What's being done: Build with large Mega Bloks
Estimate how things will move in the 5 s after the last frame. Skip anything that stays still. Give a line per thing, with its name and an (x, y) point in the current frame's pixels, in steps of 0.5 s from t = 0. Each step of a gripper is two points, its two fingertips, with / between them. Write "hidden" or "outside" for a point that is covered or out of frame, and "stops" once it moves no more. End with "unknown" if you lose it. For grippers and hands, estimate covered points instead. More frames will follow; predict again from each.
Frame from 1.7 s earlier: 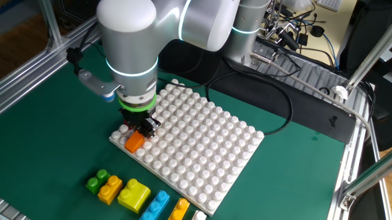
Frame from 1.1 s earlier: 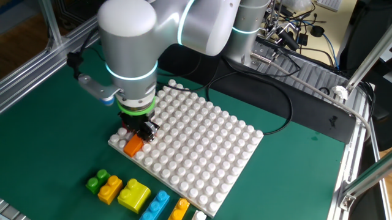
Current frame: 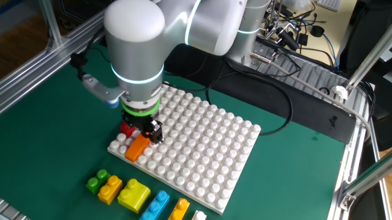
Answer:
black robot gripper: (143, 134)/(157, 142) (126, 148)/(139, 155) (108, 161)/(121, 168) (98, 170)/(109, 176) (92, 175)/(103, 181) (89, 177)/(99, 184) (89, 176)/(100, 183) (90, 175)/(101, 182) (91, 178)/(102, 185) (91, 182)/(104, 189) (93, 182)/(106, 190)

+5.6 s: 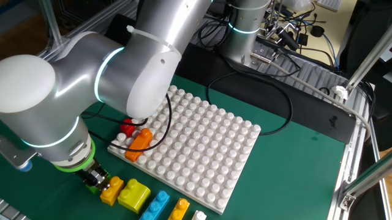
green two-stud block: (97, 182) (98, 180) (99, 180) (100, 176) (103, 169) (109, 164) (116, 158) (116, 158) (116, 158) (109, 158) (95, 159)
black robot gripper: (93, 182)/(106, 189) (93, 180)/(106, 187) (93, 179)/(105, 186) (92, 177)/(104, 184) (93, 174)/(104, 181) (100, 169)/(111, 176) (106, 163)/(117, 170) (107, 162)/(118, 169) (107, 162)/(118, 169) (100, 162)/(110, 169) (87, 161)/(97, 168)

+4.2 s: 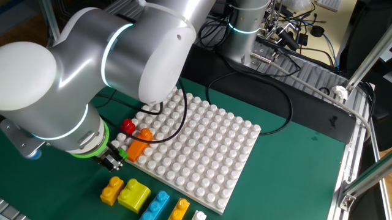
green two-stud block: (116, 158) (103, 158) (90, 159) (80, 159) (81, 158) (81, 158) (86, 157) (110, 145) (122, 147) (133, 150) (147, 146)
black robot gripper: (107, 162)/(118, 169) (94, 161)/(105, 169) (82, 161)/(91, 168) (72, 160)/(80, 167) (74, 158)/(83, 165) (73, 158)/(82, 164) (76, 156)/(85, 163) (98, 147)/(106, 154) (113, 146)/(122, 153) (125, 148)/(135, 155) (137, 146)/(146, 153)

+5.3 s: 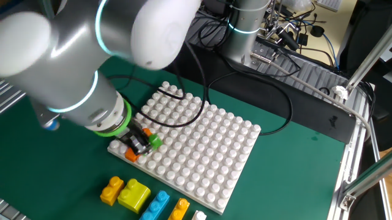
green two-stud block: (150, 145) (147, 149) (145, 152) (147, 149) (148, 150) (148, 151) (148, 151) (148, 151) (149, 150) (148, 151) (152, 152)
black robot gripper: (140, 146)/(148, 153) (139, 148)/(149, 155) (139, 150)/(149, 156) (143, 147)/(153, 153) (144, 149)/(154, 155) (144, 150)/(154, 156) (144, 150)/(154, 156) (144, 150)/(154, 156) (145, 146)/(156, 153) (144, 147)/(156, 154) (148, 149)/(159, 156)

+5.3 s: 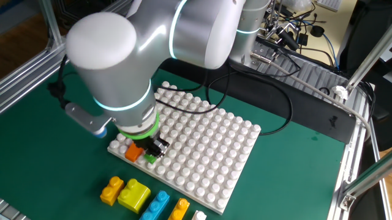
green two-stud block: (155, 152) (157, 153) (154, 159) (155, 158) (155, 160) (155, 161) stops
black robot gripper: (151, 150)/(163, 156) (154, 151)/(165, 158) (151, 156)/(163, 163) (152, 155)/(164, 162) (152, 157)/(164, 163) (153, 158)/(165, 165) (154, 158)/(166, 166) (154, 159)/(166, 167) (155, 159)/(168, 166) (153, 160)/(166, 166) (147, 161)/(159, 168)

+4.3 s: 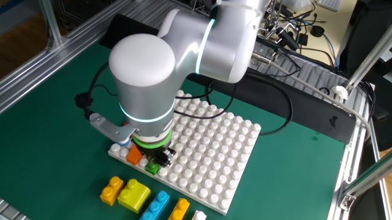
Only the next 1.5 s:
black robot gripper: (156, 159)/(168, 166) (149, 161)/(162, 167) (143, 162)/(155, 169) (137, 164)/(149, 171)

